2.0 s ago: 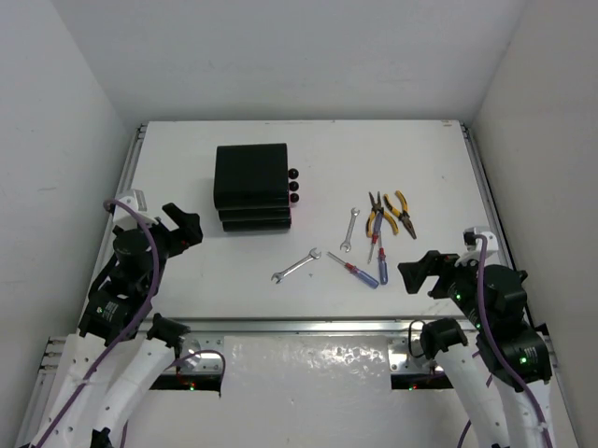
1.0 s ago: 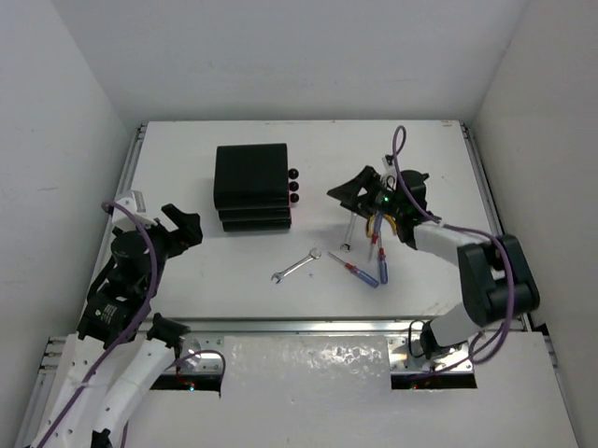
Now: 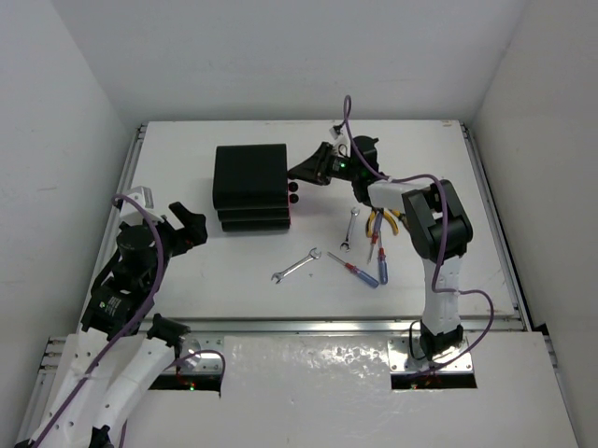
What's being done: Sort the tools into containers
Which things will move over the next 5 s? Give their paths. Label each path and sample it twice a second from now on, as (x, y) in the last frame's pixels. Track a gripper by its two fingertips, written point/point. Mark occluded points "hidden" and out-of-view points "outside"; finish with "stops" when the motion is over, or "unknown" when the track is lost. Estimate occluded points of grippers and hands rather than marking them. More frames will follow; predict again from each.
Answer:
pink drawer with black knob: (264, 174) (274, 174) (286, 175) (290, 175) (293, 175) (295, 175) stops
small silver wrench: (350, 230) (350, 230) (350, 230) (350, 230) (350, 230) (350, 230) (350, 230) (351, 230) (353, 230) (354, 225) (353, 204)
right gripper: (289, 172)/(290, 176) (299, 172)/(300, 177) (311, 173)/(312, 177) (316, 174)/(317, 178) (322, 174)/(330, 186) (336, 199)/(353, 208) (345, 220)/(362, 225) (344, 226)/(359, 228) (349, 226)/(356, 228) (350, 222)/(358, 224) (350, 203)/(357, 206)

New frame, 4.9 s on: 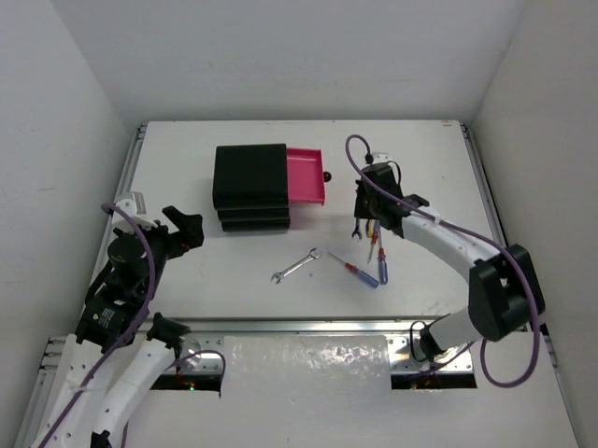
pink drawer with black knob: (299, 175) (301, 176) (305, 177) (309, 177) stops
small silver wrench: (358, 216) (335, 173) (310, 168) (311, 182) (316, 182) (320, 182) (320, 182) (320, 182) (320, 182) (320, 182) hidden
large silver wrench: (296, 266) (296, 266) (296, 266) (296, 266) (296, 266) (296, 266) (296, 266) (296, 267) (300, 281) (298, 282) (307, 231)
right gripper: (355, 216)/(362, 217) (333, 169)/(338, 175) (306, 163)/(313, 169) (296, 177)/(309, 185) (289, 220)/(305, 232) (283, 258)/(302, 274) (285, 264)/(304, 278) (291, 265)/(300, 273) (296, 281)/(304, 283) (294, 284)/(302, 282) (302, 233)/(311, 233)

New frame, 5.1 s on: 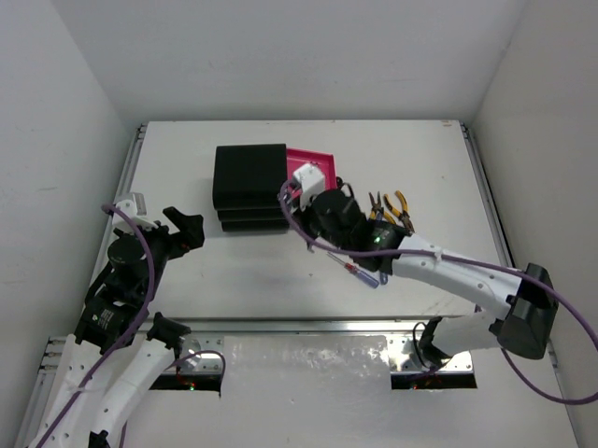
black drawer cabinet: (251, 187) (251, 187) (251, 187) (251, 187) (251, 187) (251, 187) (251, 187) (248, 187) (236, 188) stops
pink drawer with black knob: (311, 178) (311, 178) (311, 178) (311, 178) (311, 178) (311, 178) (310, 176) (306, 174) (294, 178) stops
pink drawer with black knob: (266, 187) (266, 187) (266, 187) (266, 187) (266, 187) (266, 187) (266, 187) (262, 187) (251, 189) stops
small silver wrench: hidden (320, 182) (320, 182) (322, 183) (323, 183) (323, 183) (322, 181) (317, 176) (307, 182) stops
large silver wrench: (308, 222) (315, 163) (309, 159) (314, 173) (319, 183) (319, 183) (317, 181) (312, 177) (301, 183) stops
right gripper: (304, 224)/(312, 224) (311, 163)/(319, 163) (306, 160)/(312, 158) (322, 158)/(334, 157) (337, 163)/(352, 165) (345, 179)/(358, 189) (338, 184)/(341, 197) (333, 181)/(335, 192) (320, 180)/(324, 190) stops

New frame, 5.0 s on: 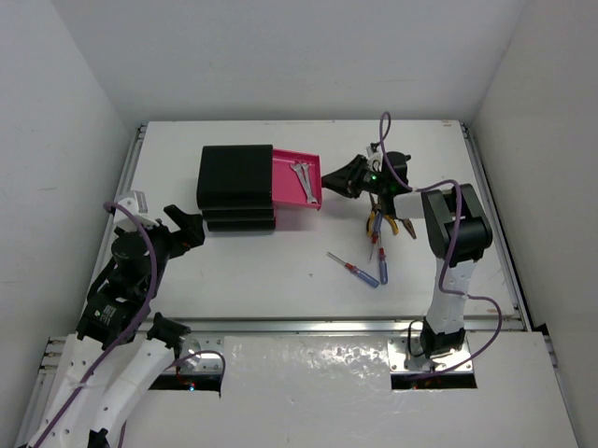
pink drawer with black knob: (296, 178) (296, 180) (289, 178) (271, 177) (256, 177) (251, 177) (259, 177) (256, 177) (249, 177) stops
small silver wrench: (309, 183) (309, 185) (303, 182) (285, 181) (271, 181) hidden (271, 181) (271, 181) hidden (267, 181) hidden
large silver wrench: (304, 183) (304, 185) (297, 183) (281, 182) (267, 182) hidden (268, 182) (267, 182) hidden (263, 182) hidden
right gripper: (322, 179)/(323, 186) (322, 181)/(323, 188) (314, 178)/(315, 183) (296, 175)/(297, 181) (280, 175)/(281, 180) (274, 175)/(276, 181) (284, 174)/(291, 184) (280, 172)/(282, 181) (273, 174)/(277, 182) stops

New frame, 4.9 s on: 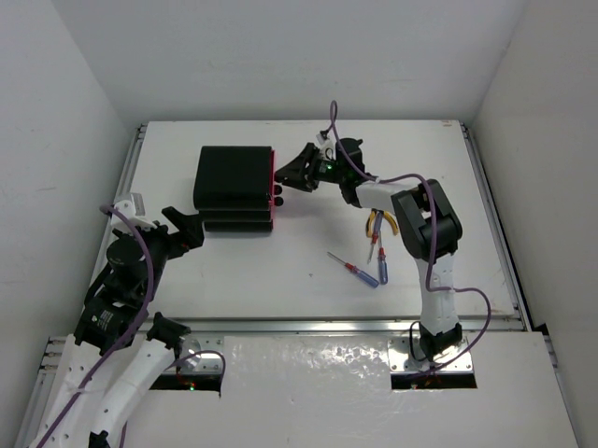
pink drawer with black knob: (249, 189) (249, 189) (249, 189) (249, 189) (249, 189) (249, 189) (249, 189) (261, 190) (274, 191) (279, 192) (279, 192)
right gripper: (276, 173)/(280, 183) (271, 174)/(278, 185) (270, 174)/(278, 185) (282, 174)/(290, 186) (285, 182)/(291, 192) (279, 184)/(282, 194) (276, 185)/(278, 192) (286, 188)/(287, 193) (298, 189)/(299, 195) (306, 189)/(313, 198) (337, 195)/(351, 203)

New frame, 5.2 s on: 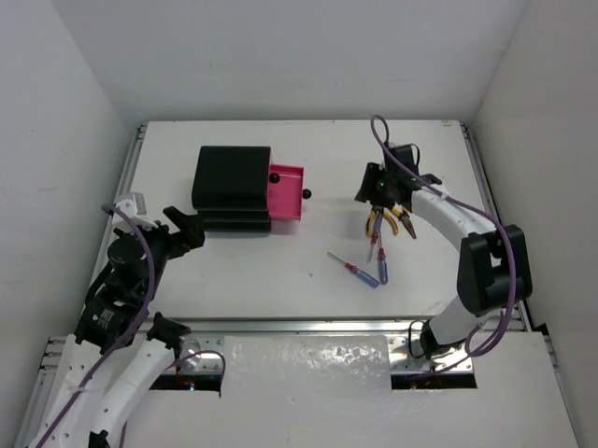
blue and red screwdriver: (375, 235) (375, 235) (376, 233) (371, 224) (327, 189) (301, 168) (293, 170) (291, 184) (292, 192) stops
right gripper: (355, 199)/(373, 204) (371, 220)/(384, 222) (372, 221)/(382, 223) (368, 214)/(375, 216) (322, 180)/(330, 185) (295, 160)/(303, 164) (288, 162)/(296, 166) (284, 172)/(294, 177) (308, 200)/(325, 204) (363, 251)/(384, 250) (378, 265)/(388, 266)

